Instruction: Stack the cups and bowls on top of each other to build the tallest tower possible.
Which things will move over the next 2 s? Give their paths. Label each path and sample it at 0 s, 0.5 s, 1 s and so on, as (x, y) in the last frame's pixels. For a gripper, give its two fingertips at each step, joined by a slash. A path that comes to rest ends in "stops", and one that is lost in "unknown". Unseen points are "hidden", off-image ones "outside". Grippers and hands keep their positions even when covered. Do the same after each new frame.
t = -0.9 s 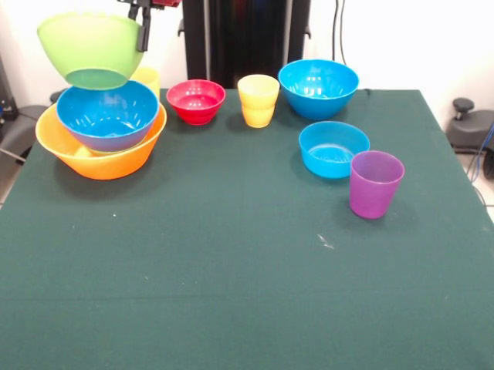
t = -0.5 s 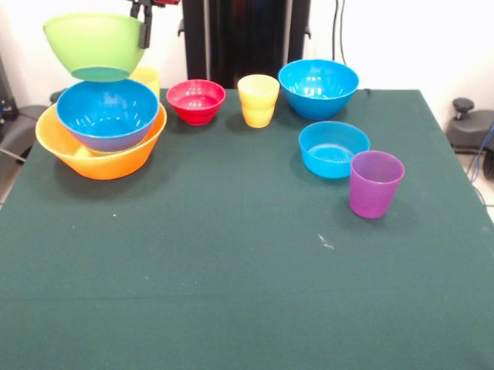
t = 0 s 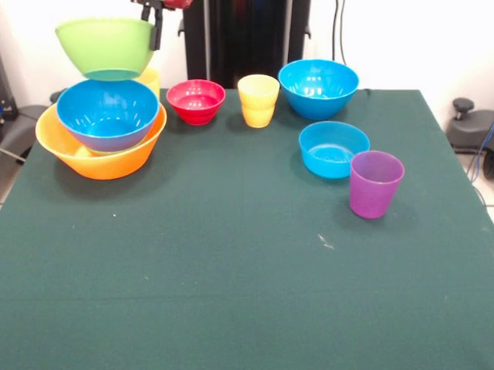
green bowl: (106, 49) (111, 52) (113, 53) (102, 53) (86, 53)
robot gripper: (151, 50)/(157, 50) (157, 52)/(162, 52) (156, 54)/(161, 54) (144, 55)/(149, 55) (129, 54)/(134, 54)

